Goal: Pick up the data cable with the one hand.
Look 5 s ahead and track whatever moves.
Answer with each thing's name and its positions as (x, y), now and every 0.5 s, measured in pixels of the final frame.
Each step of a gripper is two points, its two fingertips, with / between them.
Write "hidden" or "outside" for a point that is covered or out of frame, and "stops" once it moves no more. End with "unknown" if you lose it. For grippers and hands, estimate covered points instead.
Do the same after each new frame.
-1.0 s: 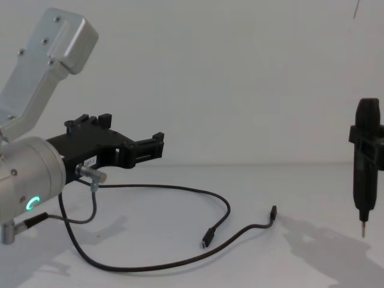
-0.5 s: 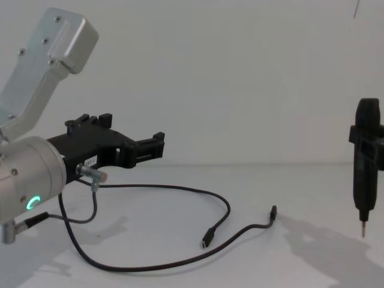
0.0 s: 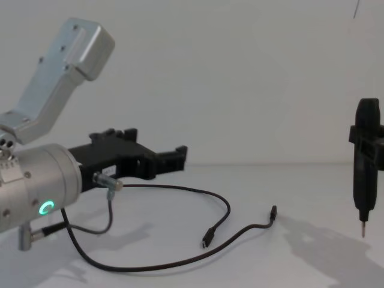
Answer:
black data cable: (160, 227) (160, 227) (160, 227) (160, 227) (160, 227) (160, 227) (160, 227) (160, 227) (161, 227) (167, 229) (171, 230)
left gripper: (182, 158)/(131, 139) (232, 193)/(182, 176) (291, 221)/(241, 204) (298, 223)/(247, 205) (305, 226)/(253, 207) (308, 230)/(256, 210) (300, 240)/(248, 217) (291, 250)/(239, 224) (282, 252)/(246, 232) (270, 247)/(259, 240) (270, 243)/(265, 239)

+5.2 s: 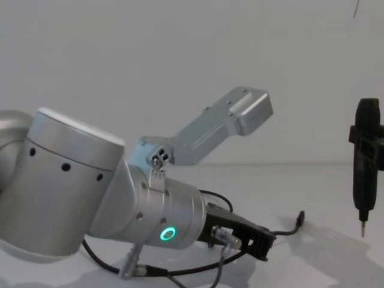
black data cable: (172, 230) (180, 224) (181, 224) (176, 225) (171, 226) stops
black test pen: (366, 161) (366, 161) (366, 161) (364, 157) (358, 145) (340, 120) (334, 126) (330, 136) (325, 128) stops
left gripper: (271, 242)/(266, 238) (285, 222)/(281, 218) (280, 215)/(276, 212) (266, 216)/(262, 213) (253, 217)/(249, 214) (249, 218)/(246, 215) stops
right gripper: (353, 135)/(365, 133) (353, 135)/(365, 133) (353, 135)/(365, 133) (352, 130)/(364, 128) (346, 118)/(359, 117) (331, 92)/(345, 92) (327, 99)/(341, 99) (323, 109)/(337, 109) (319, 101)/(332, 101) stops

